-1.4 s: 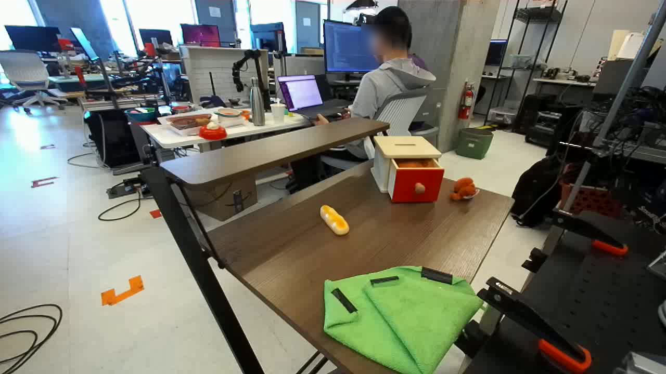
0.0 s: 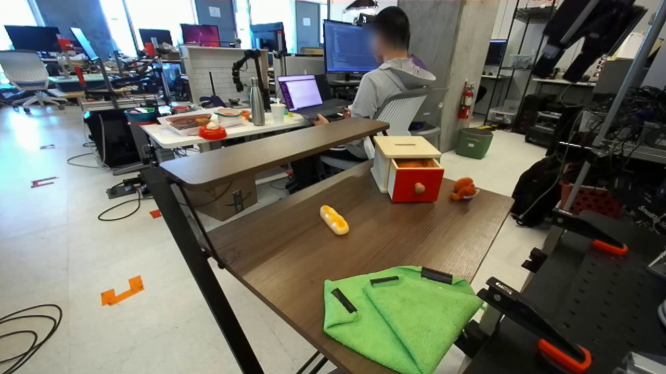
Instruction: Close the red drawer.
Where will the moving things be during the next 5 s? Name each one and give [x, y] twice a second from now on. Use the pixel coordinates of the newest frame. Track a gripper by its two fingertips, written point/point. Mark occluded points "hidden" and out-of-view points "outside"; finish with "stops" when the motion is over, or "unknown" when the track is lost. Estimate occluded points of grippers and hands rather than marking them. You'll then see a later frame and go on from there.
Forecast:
gripper: [566, 83]/[538, 80] [508, 139]/[473, 137] [463, 156]/[427, 150] [461, 193]/[427, 189] [453, 203]/[420, 200] [442, 198]/[409, 194] [428, 193]/[407, 190] [425, 192]/[416, 190] [422, 184]/[413, 183] [421, 181]/[412, 179] [419, 178]/[410, 176]

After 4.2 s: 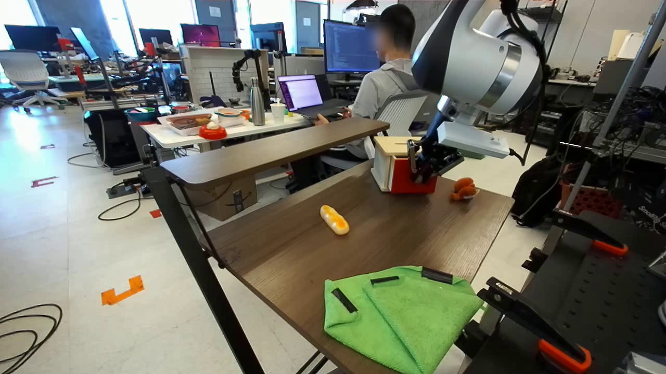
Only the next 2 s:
gripper: [422, 182]/[413, 181] [420, 180]/[411, 178] [418, 177]/[409, 175] [418, 174]/[408, 172] [439, 173]/[412, 168]

